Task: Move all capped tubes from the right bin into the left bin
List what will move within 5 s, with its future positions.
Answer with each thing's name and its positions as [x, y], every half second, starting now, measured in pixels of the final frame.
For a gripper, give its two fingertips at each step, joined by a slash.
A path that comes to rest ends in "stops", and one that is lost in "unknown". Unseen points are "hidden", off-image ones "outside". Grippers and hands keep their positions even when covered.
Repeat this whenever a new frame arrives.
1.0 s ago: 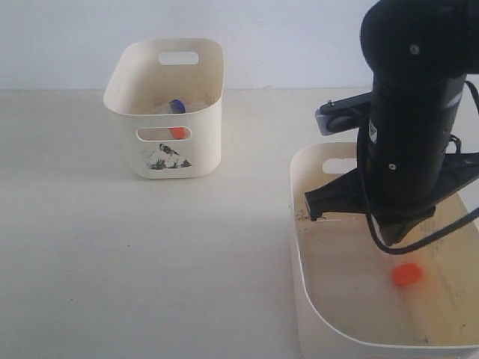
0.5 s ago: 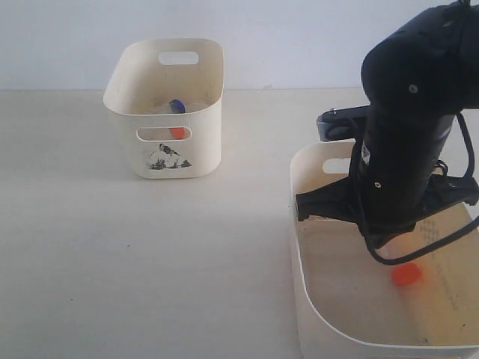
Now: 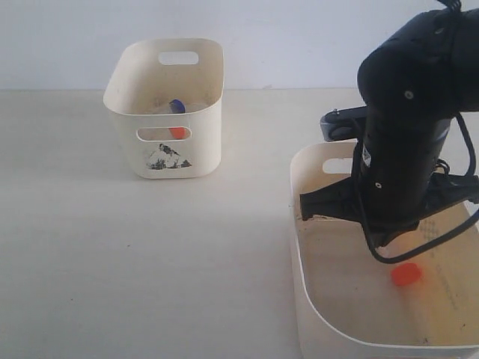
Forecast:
clear tube with orange cap: [399, 257] [399, 257] [399, 257] [399, 257] [393, 258] [388, 258] [385, 260] [387, 255] [370, 189] [269, 36] [200, 32]
robot's right gripper: [377, 239]/[377, 239] [378, 262]/[378, 262] [390, 263]/[394, 262] [385, 264]/[400, 260] [362, 263]/[413, 246] [366, 279]/[415, 262] [368, 281]/[399, 272] [378, 290]/[410, 280] [372, 223]/[411, 216] [231, 59]/[267, 60] [156, 41]/[188, 43]

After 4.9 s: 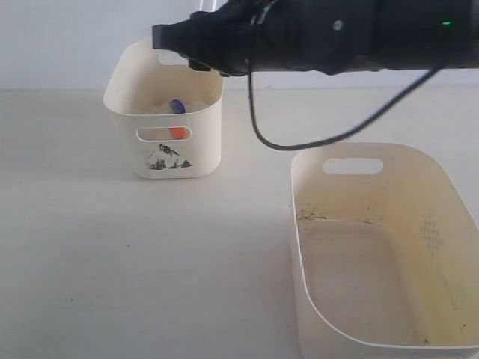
clear tube with orange cap: [207, 15] [174, 98] [162, 132] stops
robot's right gripper: [176, 43]/[207, 46] [150, 75]/[159, 75] [174, 62]/[175, 62] [231, 104]/[232, 103] [228, 84]/[229, 83] [393, 37]/[394, 37] outside outside outside stops

